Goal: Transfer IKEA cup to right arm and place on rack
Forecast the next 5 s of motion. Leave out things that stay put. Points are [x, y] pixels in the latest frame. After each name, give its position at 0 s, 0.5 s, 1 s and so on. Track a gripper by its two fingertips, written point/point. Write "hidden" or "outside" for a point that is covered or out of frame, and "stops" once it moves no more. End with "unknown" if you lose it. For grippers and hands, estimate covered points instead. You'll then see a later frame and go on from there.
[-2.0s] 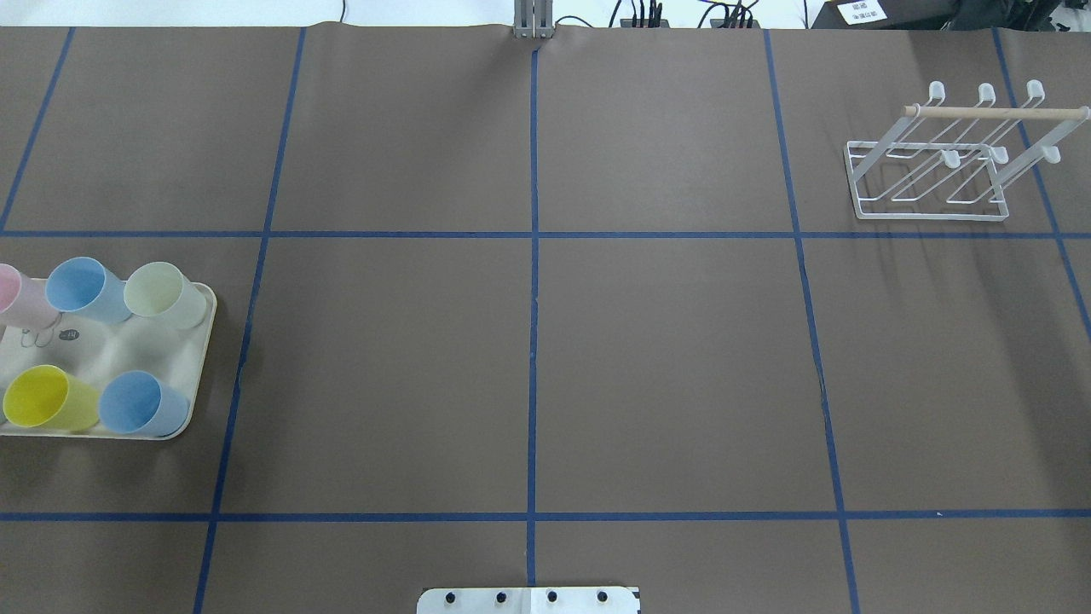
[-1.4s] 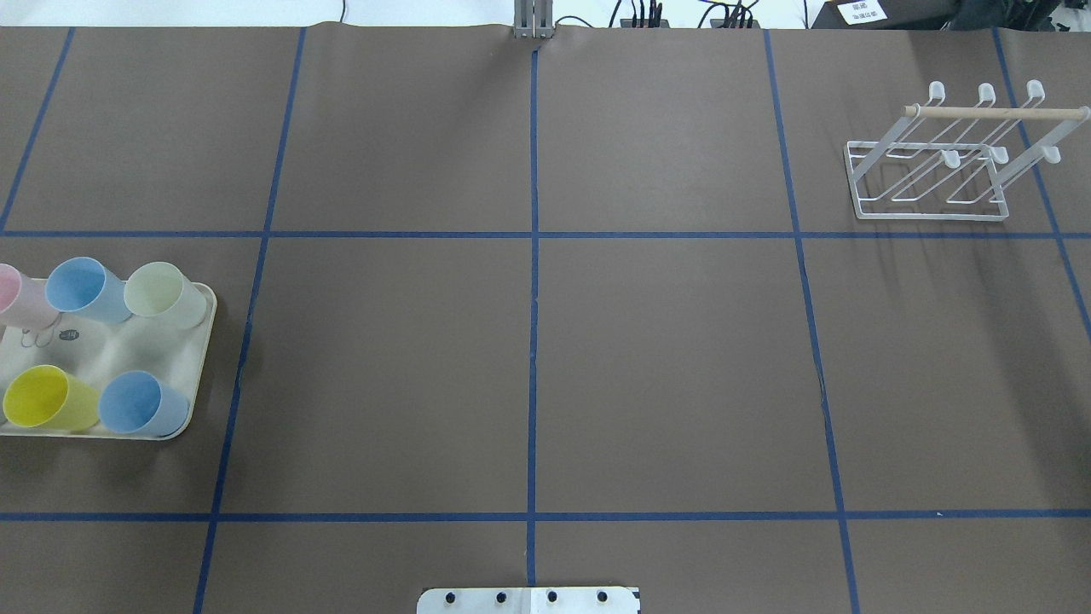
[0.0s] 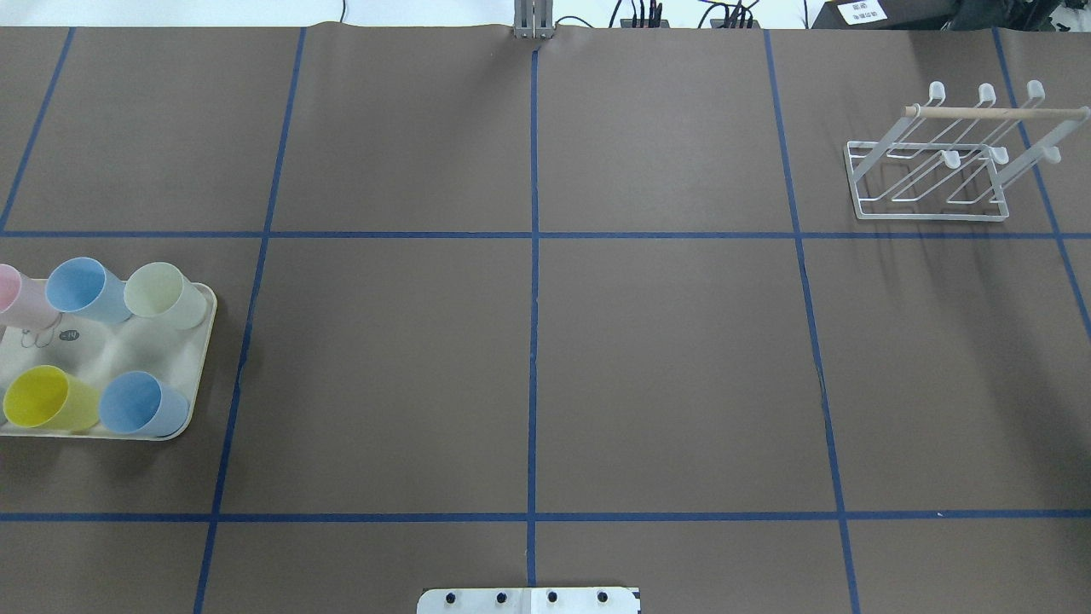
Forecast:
pink cup: [17, 297] [17, 297] [17, 297] [17, 297] [17, 297] [15, 292] [6, 267] [32, 228] [91, 175] [149, 123] [237, 112]
robot's left gripper: outside outside outside outside outside outside outside outside outside [77, 105]/[78, 104] [200, 121]/[201, 120]
robot's right gripper: outside [1006, 212]/[1067, 194] [909, 228]/[974, 211] [866, 237]/[932, 218] [862, 240]/[927, 221] [861, 240]/[925, 222] [856, 229]/[922, 209] [830, 198]/[894, 173] [746, 176]/[803, 146] [660, 185]/[709, 141] [579, 195]/[624, 144]

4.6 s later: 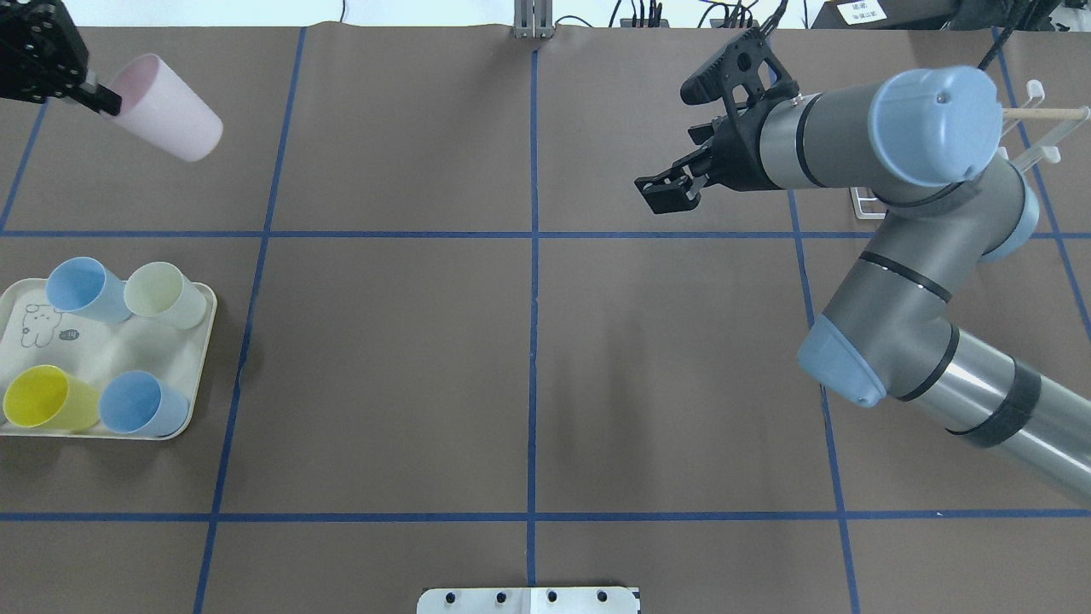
pink cup: [165, 107] [265, 114] [348, 117] [401, 127] [423, 147] [436, 163] [442, 165] [446, 162] [450, 160] [477, 142] [540, 91]
robot's left gripper: [120, 111]/[121, 110] [224, 120]/[225, 119] [304, 108]/[306, 106] [355, 131]/[356, 130] [377, 152]/[378, 151] [391, 166]/[392, 165] [398, 171]/[399, 170] [402, 172]/[403, 171] [399, 173]/[416, 163] [354, 146]/[417, 103] [296, 103]/[357, 70]
robot's right gripper: [642, 187]/[690, 140] [558, 199]/[601, 147] [513, 224]/[553, 172] [460, 229]/[503, 173] [438, 224]/[481, 165] [429, 219]/[471, 155] [429, 210]/[465, 154] [432, 205]/[466, 153] [439, 202]/[472, 151] [460, 195]/[492, 147] [523, 141]/[557, 93]

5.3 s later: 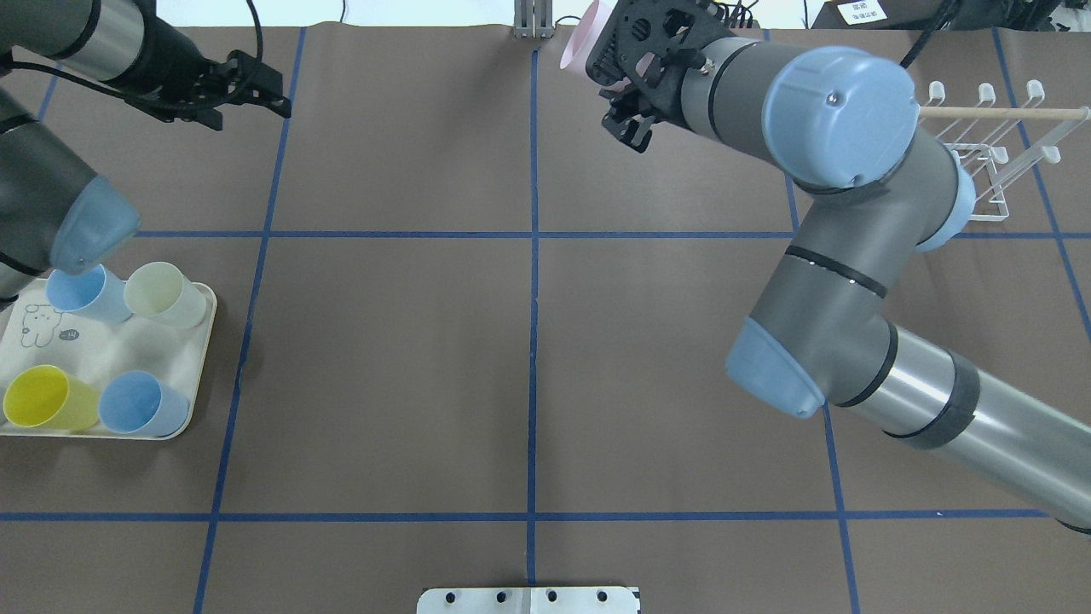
pink cup: [600, 39] [735, 12] hidden hidden hidden hidden hidden [1025, 39] [1017, 52] hidden hidden
robot's left gripper: [223, 120]/[285, 109] [134, 131]/[196, 137] [122, 135]/[184, 144] stops
robot's right gripper: [599, 98]/[630, 43] [752, 34]/outside outside outside outside [1059, 15]/outside [1049, 34]/[1006, 6] [1046, 50]/[1003, 24] [1043, 59]/[1000, 34] [1033, 66]/[988, 38] [1035, 68]/[977, 32]

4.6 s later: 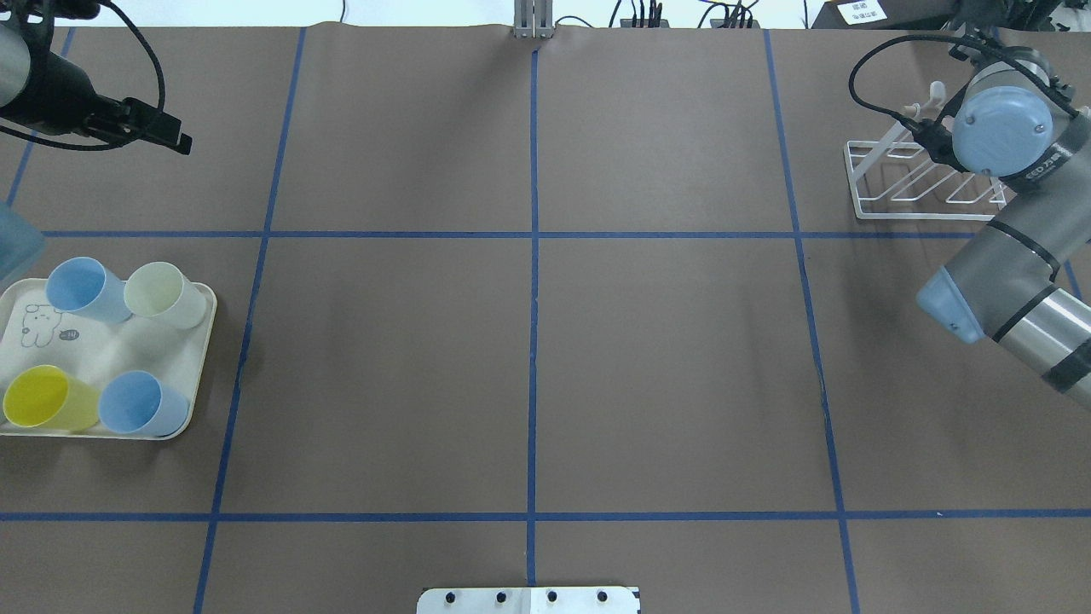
light blue cup: [89, 290] [89, 290] [89, 290] [89, 290] [89, 290] [89, 290] [90, 292] [90, 293] [93, 304] [66, 228] [119, 153]
robot's left gripper: [124, 139]/[186, 146] [120, 138]/[182, 146] [34, 141]/[100, 152] outside/[3, 228] outside outside/[61, 304] [33, 291]/[82, 303] [56, 297]/[81, 303] [60, 292]/[61, 292] [21, 226]/[23, 226] [71, 157]/[72, 157]
robot's right gripper: [1039, 71]/[983, 37] [1024, 63]/[968, 26] [961, 63]/[933, 2] [877, 111]/[903, 37] [785, 164]/[837, 115] [762, 204]/[812, 159] [759, 208]/[809, 164] [756, 212]/[806, 167] [753, 216]/[802, 171] [741, 221]/[790, 175] [696, 214]/[742, 162]

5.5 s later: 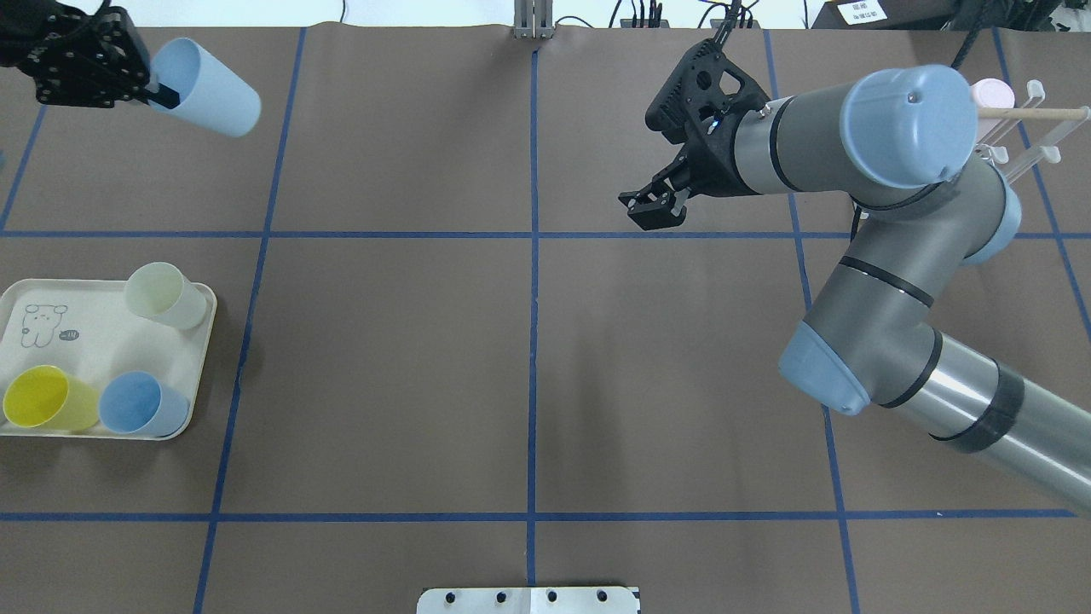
light blue cup: [205, 87] [298, 93] [370, 122] [420, 151] [445, 166] [465, 178] [469, 180] [474, 179] [478, 179] [479, 182] [494, 177]
robot's left gripper: [173, 106]/[174, 105] [271, 118]/[272, 116] [340, 145]/[341, 143] [390, 172]/[392, 171] [424, 185]/[426, 184] [435, 202]/[437, 200] [438, 204]/[440, 203] [443, 203]/[445, 202] [446, 202]/[448, 201] [441, 204]/[462, 189] [398, 189]/[458, 145]
robot's right gripper: [630, 201]/[670, 141] [585, 209]/[618, 149] [539, 216]/[571, 157] [503, 235]/[542, 170] [462, 245]/[504, 177] [459, 239]/[503, 171] [464, 228]/[504, 166] [468, 219]/[503, 164] [468, 219]/[501, 168] [474, 224]/[504, 176] [487, 218]/[518, 171]

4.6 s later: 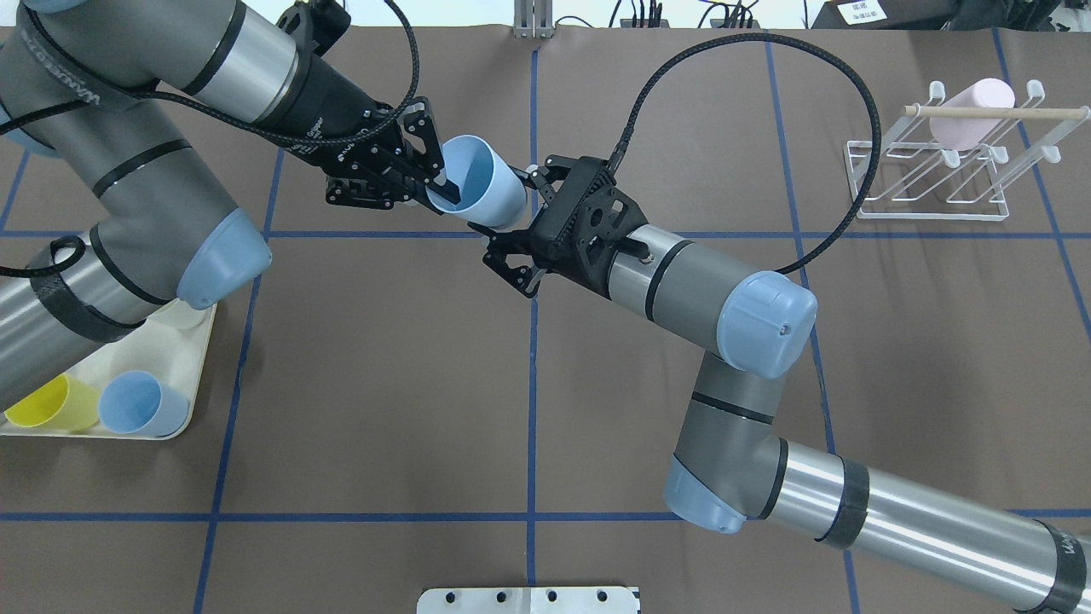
light blue cup: [479, 182] [500, 175] [569, 120] [682, 81] [868, 50] [1055, 19] hidden hidden hidden hidden hidden
robot's left gripper: [435, 205]/[468, 180] [379, 176]/[439, 132] [276, 117]/[331, 79] [175, 111]/[234, 100] [141, 124]/[201, 120] stops
robot's right gripper: [474, 224]/[505, 176] [506, 211]/[537, 165] [583, 156]/[616, 110] [734, 88]/[764, 36] [945, 61]/[963, 2] outside outside outside outside outside outside/[1079, 16]

